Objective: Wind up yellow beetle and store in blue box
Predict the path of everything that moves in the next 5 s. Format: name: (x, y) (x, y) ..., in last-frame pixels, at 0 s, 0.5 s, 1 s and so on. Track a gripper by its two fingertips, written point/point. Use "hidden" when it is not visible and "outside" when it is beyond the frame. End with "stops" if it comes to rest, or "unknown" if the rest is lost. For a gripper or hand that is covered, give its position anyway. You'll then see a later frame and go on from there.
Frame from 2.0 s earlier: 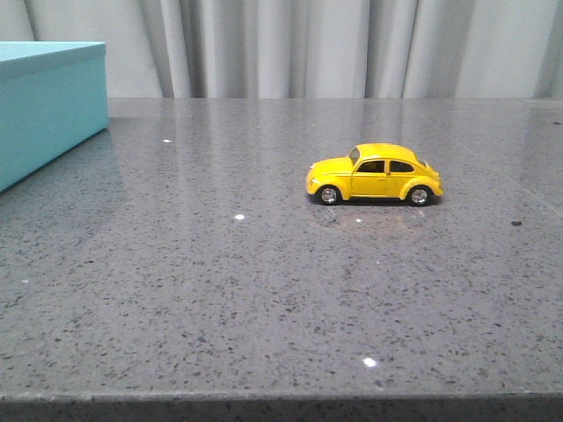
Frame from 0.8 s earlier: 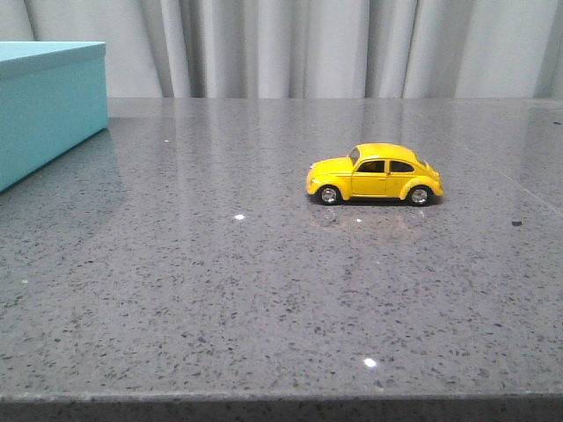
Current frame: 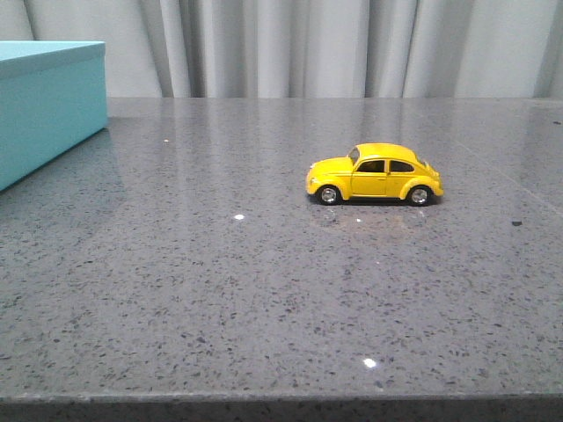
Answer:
yellow toy beetle car: (375, 174) (375, 174) (375, 174) (375, 174) (375, 174) (375, 174) (375, 174) (375, 174) (375, 174) (389, 174) (454, 174)
robot's right gripper: outside outside outside outside outside (374, 41)/(438, 60) (340, 103)/(403, 116) (342, 128)/(405, 139) (342, 146)/(405, 155) (354, 151)/(417, 155) (417, 144)/(482, 143)

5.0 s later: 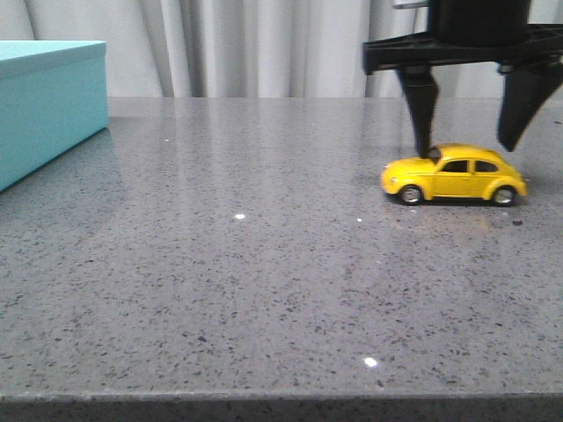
yellow toy beetle car: (454, 174) (555, 177) (336, 168) (142, 159) (106, 157) (106, 157) (106, 157) (106, 157) (106, 157) (114, 142) hidden
robot's left gripper: outside outside outside outside outside outside (87, 1)/(97, 37) (99, 96)/(98, 135) (106, 115)/(105, 146) (108, 100)/(109, 120) outside
robot's right gripper: (417, 144)/(482, 143) (539, 116)/outside outside outside outside outside stops

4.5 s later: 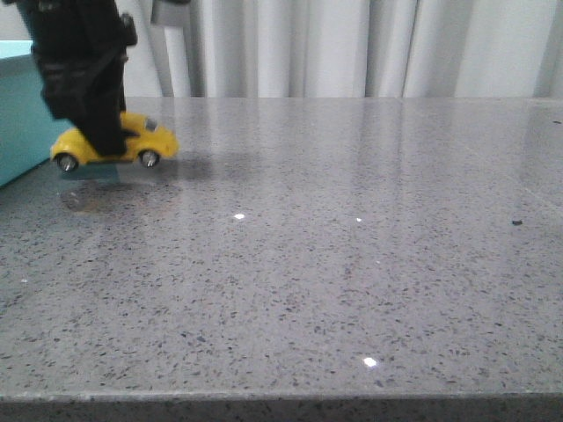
robot's left gripper: (108, 100)/(109, 120) outside outside outside outside outside outside outside outside outside outside

